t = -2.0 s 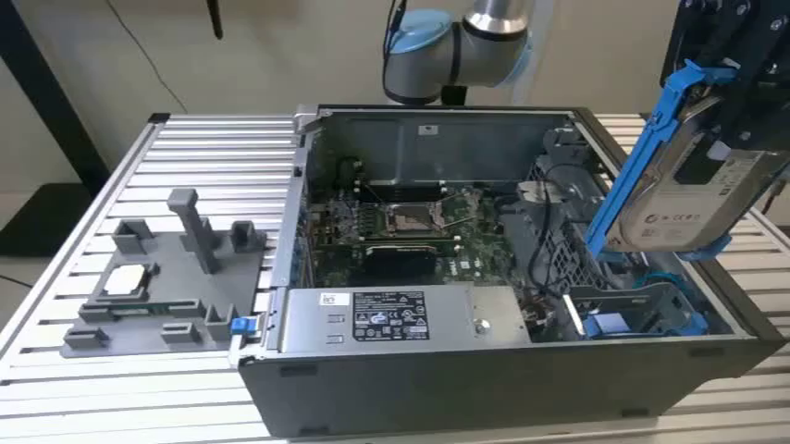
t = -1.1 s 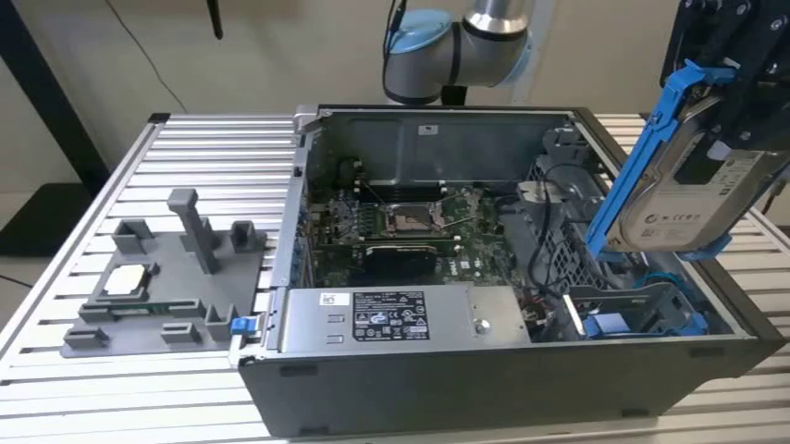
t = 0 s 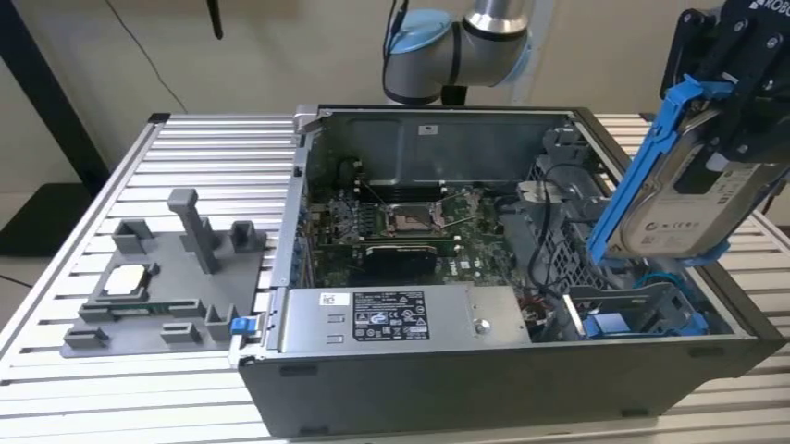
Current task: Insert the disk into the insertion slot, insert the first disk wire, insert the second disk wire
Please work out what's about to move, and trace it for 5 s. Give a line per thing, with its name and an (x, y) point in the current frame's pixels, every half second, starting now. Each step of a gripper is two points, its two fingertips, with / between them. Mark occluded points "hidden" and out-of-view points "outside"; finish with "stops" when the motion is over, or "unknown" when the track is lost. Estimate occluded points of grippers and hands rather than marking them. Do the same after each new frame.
hard disk in blue caddy: (694, 179) (692, 186) (690, 191) (689, 195) (688, 197) (687, 198) (685, 199) (684, 201) (682, 203) (678, 207) (675, 210)
gripper: (676, 178)/(676, 178) (675, 186)/(675, 186) (673, 192)/(673, 192) (672, 195)/(672, 195) (671, 196)/(671, 196) (670, 198)/(670, 198) (669, 200)/(669, 200) (668, 201)/(668, 201) stops

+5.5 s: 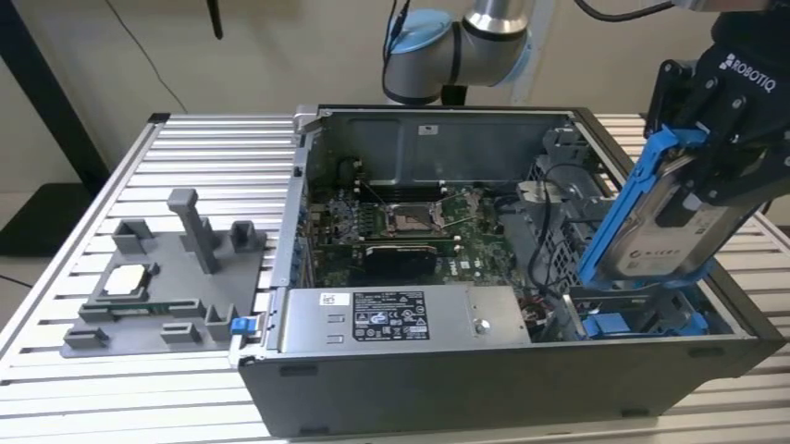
hard disk in blue caddy: (671, 213) (667, 220) (663, 227) (659, 234) (655, 240) (653, 243) (653, 243) (653, 243) (651, 247) (647, 253) (644, 259)
gripper: (658, 212)/(658, 212) (653, 221)/(653, 221) (651, 229)/(651, 229) (650, 236)/(650, 236) (647, 242)/(647, 242) (645, 244)/(645, 244) (646, 241)/(646, 241) (645, 242)/(645, 242) (643, 246)/(643, 246) (640, 253)/(640, 253) (636, 260)/(636, 260)

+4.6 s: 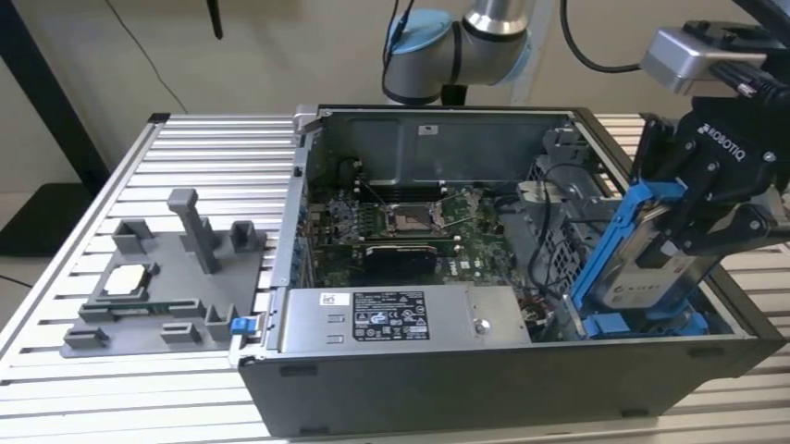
hard disk in blue caddy: (647, 254) (643, 260) (640, 265) (627, 292) (610, 326) stops
gripper: (639, 254)/(639, 254) (635, 261)/(635, 261) (634, 263)/(634, 263) (619, 219)/(671, 294) (621, 214)/(675, 289) (624, 208)/(678, 283) (620, 201)/(673, 274) (619, 191)/(669, 263) (613, 179)/(656, 252) (611, 181)/(652, 255) (609, 186)/(649, 260)

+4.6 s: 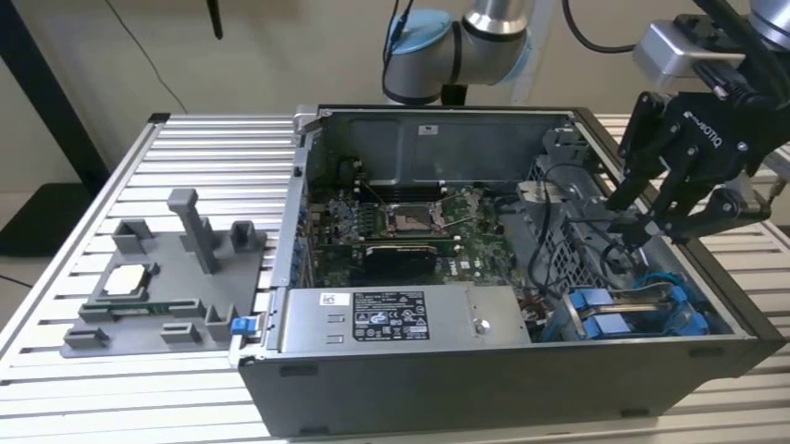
gripper: (611, 182)/(652, 256) (608, 187)/(648, 260) (606, 187)/(644, 261) (609, 181)/(648, 255) (611, 180)/(650, 254) (612, 180)/(651, 254) (622, 223)/(622, 223) stops

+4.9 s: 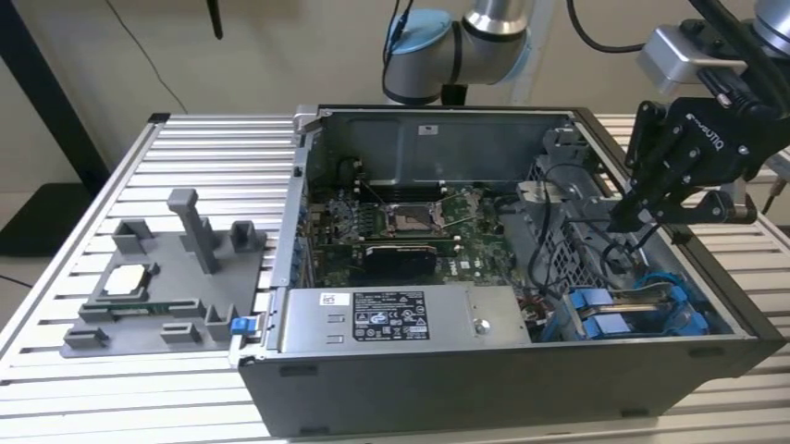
gripper: (622, 223)/(622, 223) (625, 229)/(625, 229) (632, 240)/(632, 240) (635, 246)/(635, 246) (636, 250)/(636, 250) (636, 252)/(636, 252) (635, 253)/(635, 253) (635, 253)/(635, 253) (635, 256)/(635, 256) stops

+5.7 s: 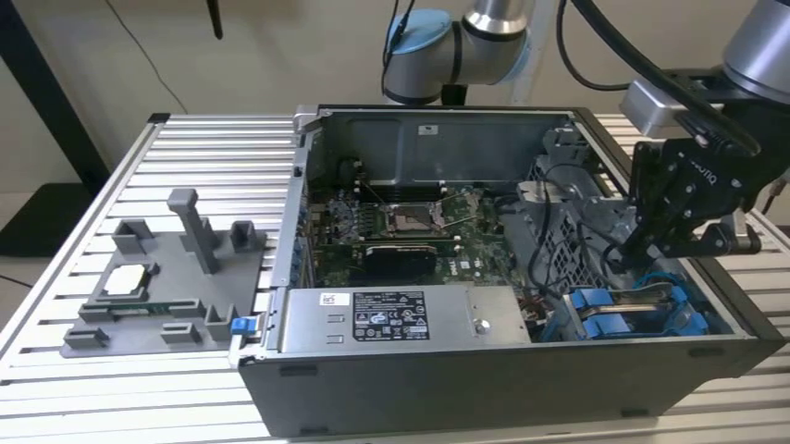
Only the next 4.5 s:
gripper: (633, 261)/(633, 261) (633, 263)/(633, 263) (634, 268)/(634, 268) (636, 274)/(636, 274) (642, 279)/(642, 279) (647, 282)/(647, 282) (651, 284)/(651, 284) stops

